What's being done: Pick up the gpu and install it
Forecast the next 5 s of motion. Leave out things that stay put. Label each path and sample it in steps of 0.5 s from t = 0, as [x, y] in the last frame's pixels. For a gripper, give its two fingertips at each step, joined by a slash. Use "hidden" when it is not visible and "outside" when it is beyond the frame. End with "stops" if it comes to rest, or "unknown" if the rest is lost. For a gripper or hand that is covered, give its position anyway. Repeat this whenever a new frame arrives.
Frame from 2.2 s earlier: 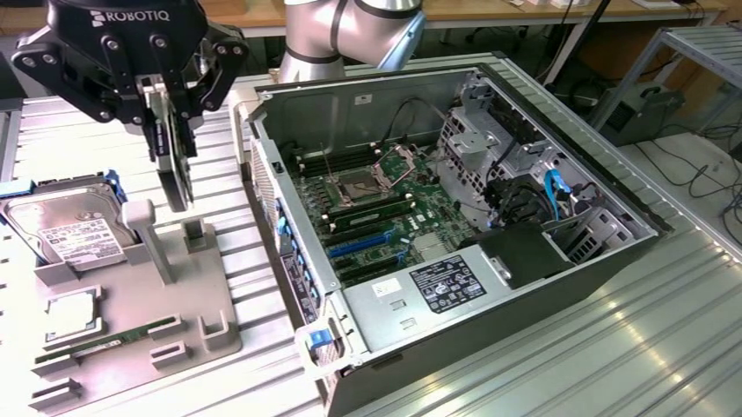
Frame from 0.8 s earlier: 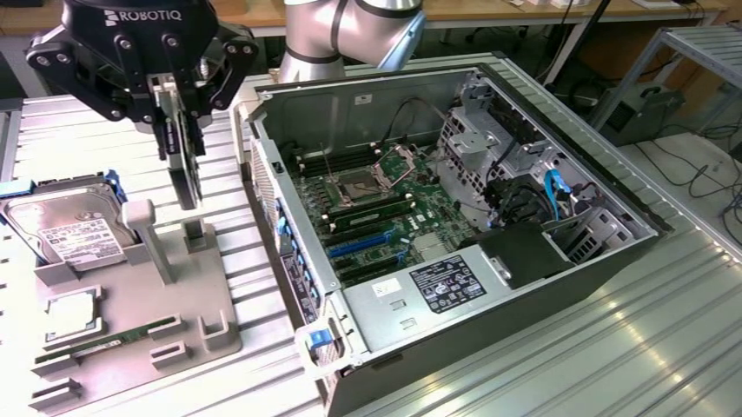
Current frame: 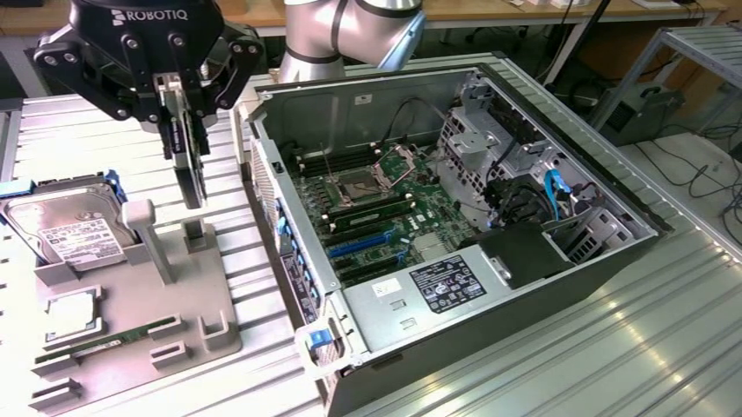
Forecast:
graphics card: [185, 145] [188, 144] [192, 144] [195, 143] [198, 142] [202, 142] [205, 141] [210, 141] [213, 141] [217, 140] [219, 139]
gripper: [202, 148]/[178, 151] [204, 148]/[181, 151] [207, 147]/[183, 151] [210, 147]/[187, 150] [213, 146]/[190, 150] [215, 146]/[192, 149] [219, 145]/[196, 149] [223, 145]/[200, 148] [226, 144]/[203, 147] stops

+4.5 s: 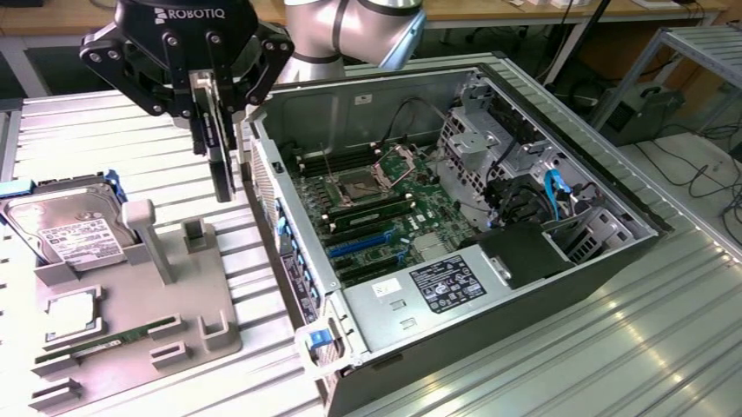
graphics card: [217, 140] [219, 139] [224, 139] [232, 138] [239, 137] [243, 136] [247, 136] [254, 135] [261, 134] [267, 133] [272, 132]
gripper: [228, 144]/[206, 147] [231, 143]/[209, 146] [236, 142]/[214, 145] [243, 141]/[221, 144] [248, 140]/[226, 144] [252, 139]/[230, 143] [256, 139]/[235, 142] [260, 138]/[239, 141] [267, 137]/[246, 140] [272, 136]/[252, 139] [277, 135]/[257, 139]

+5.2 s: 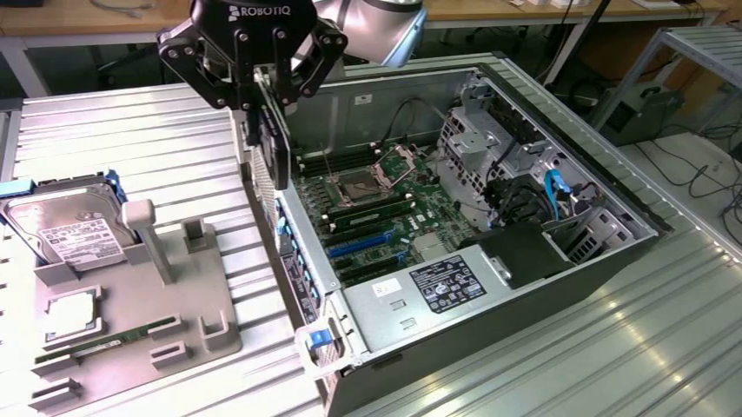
graphics card: [274, 132] [282, 131] [290, 130] [296, 129] [303, 128] [314, 127] [322, 125] [330, 125] [338, 123] [347, 122] [355, 122]
gripper: [279, 135]/[259, 138] [287, 134]/[267, 137] [292, 133]/[273, 136] [299, 132]/[279, 135] [306, 130]/[287, 134] [316, 129]/[297, 132] [322, 128]/[303, 131] [330, 127]/[311, 130] [338, 125]/[321, 128] [346, 124]/[329, 127] [353, 123]/[336, 126]

